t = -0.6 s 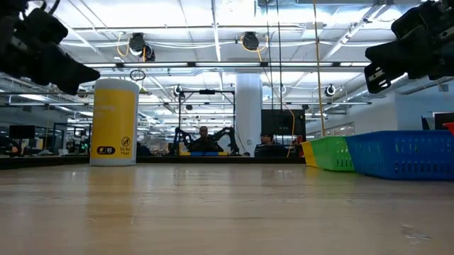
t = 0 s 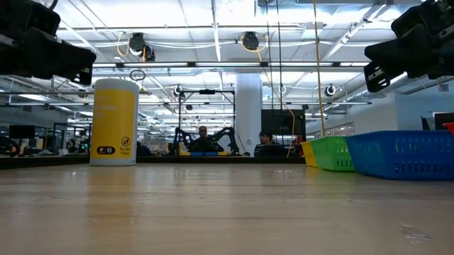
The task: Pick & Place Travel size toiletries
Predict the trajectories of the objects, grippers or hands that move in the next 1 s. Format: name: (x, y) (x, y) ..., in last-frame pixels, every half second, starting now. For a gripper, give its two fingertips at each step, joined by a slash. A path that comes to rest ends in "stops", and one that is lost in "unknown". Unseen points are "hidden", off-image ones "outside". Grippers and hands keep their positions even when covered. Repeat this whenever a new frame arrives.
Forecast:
robot's left gripper: (95, 56)/(90, 54) (103, 58)/(100, 55) (108, 59)/(105, 56)

